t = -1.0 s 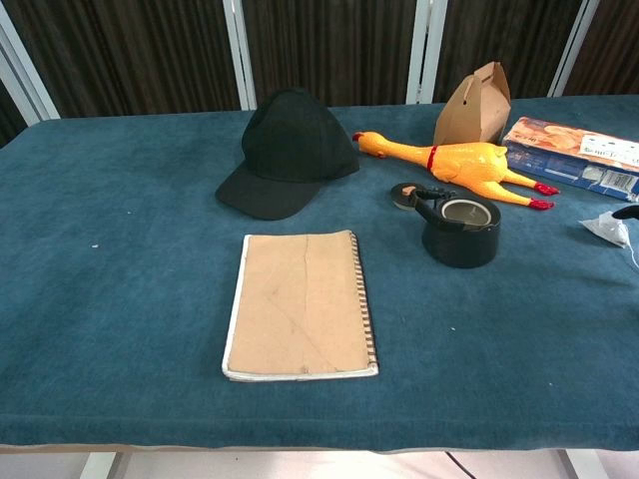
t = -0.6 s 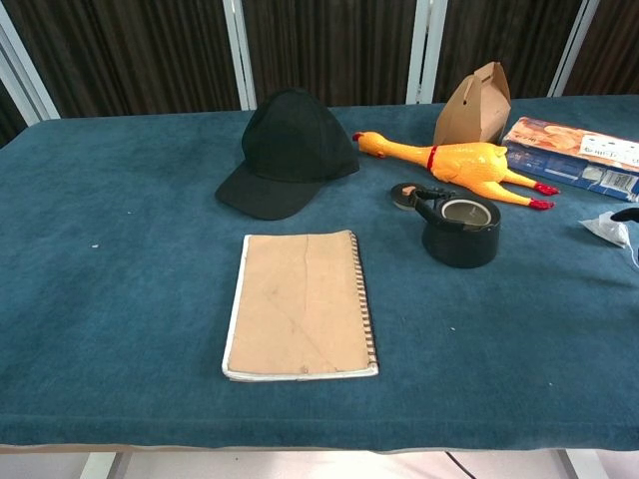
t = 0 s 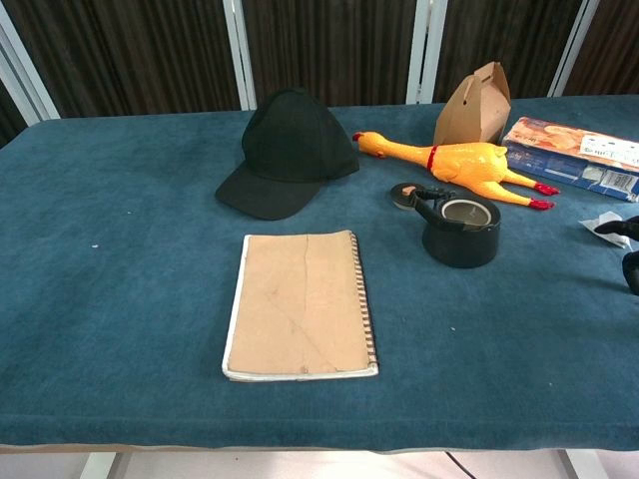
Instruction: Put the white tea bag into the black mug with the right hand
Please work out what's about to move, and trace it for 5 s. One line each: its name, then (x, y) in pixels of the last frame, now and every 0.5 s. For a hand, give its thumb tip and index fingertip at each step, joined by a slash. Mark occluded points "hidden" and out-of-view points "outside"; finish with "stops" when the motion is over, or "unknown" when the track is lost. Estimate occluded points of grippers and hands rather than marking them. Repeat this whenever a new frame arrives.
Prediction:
white tea bag: (608, 229) (608, 229) (608, 229) (608, 229) (608, 229) (567, 232) (562, 187) (504, 200) (470, 186) (470, 206) (470, 215)
five-fingered robot hand: (637, 297)/(636, 290) (637, 294)/(637, 288) (637, 291)/(637, 286) (637, 286)/(637, 281) (637, 229)/(637, 223) (632, 136)/(627, 128) (607, 63)/(602, 52) (555, 54)/(551, 44) (506, 84)/(502, 75) (509, 117)/(506, 109) (523, 170)/(518, 162)

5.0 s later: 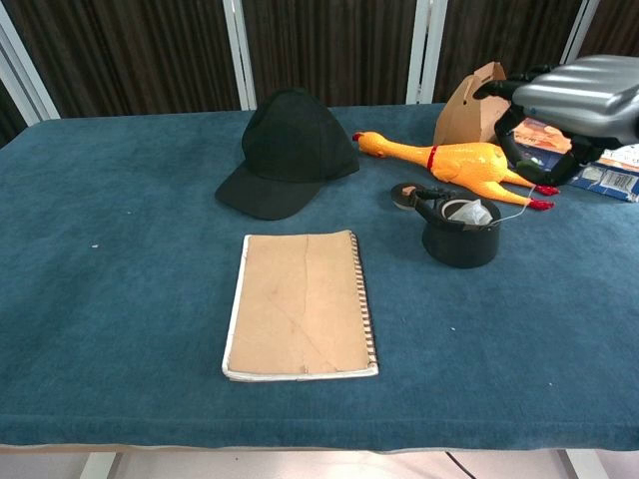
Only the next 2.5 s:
five-fingered robot hand: (523, 170)/(518, 162) (566, 235)/(558, 229) (563, 216)/(522, 188) (516, 221)/(485, 200) (500, 239)/(469, 215) (517, 216)/(480, 187)

